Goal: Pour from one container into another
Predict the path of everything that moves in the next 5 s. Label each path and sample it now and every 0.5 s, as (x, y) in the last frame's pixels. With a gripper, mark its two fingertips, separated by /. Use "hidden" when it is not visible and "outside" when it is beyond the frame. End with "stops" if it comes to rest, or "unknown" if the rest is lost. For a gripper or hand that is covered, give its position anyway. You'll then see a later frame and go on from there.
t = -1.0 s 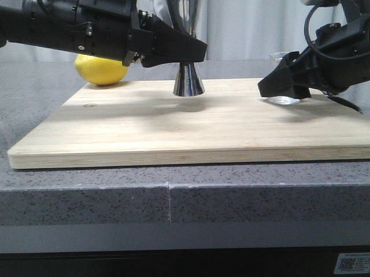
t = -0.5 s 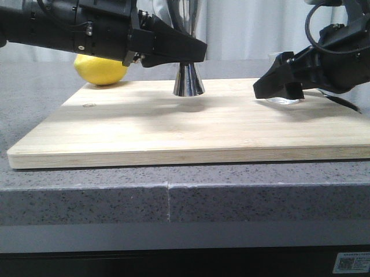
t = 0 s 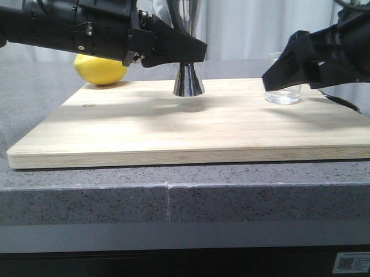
steel double-cone jigger: (187, 48) (187, 48) (187, 48) (187, 48) (178, 57) (178, 59) stops
robot's left gripper: (200, 52)/(203, 52) (200, 52)/(203, 52) (200, 52)/(203, 52) (200, 51)/(203, 52) (190, 63)/(194, 64) (190, 67)/(194, 69) (191, 67)/(195, 69) (191, 67)/(196, 69) (189, 67)/(198, 71) (178, 69)/(193, 72) (138, 67)/(149, 68)
robot's right gripper: (269, 83)/(302, 82) (282, 48)/(317, 54) outside stops

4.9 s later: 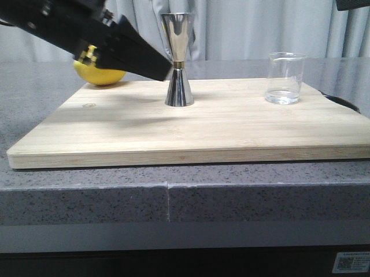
robot's left gripper: (156, 69)/(167, 72) outside/(22, 33) outside stops

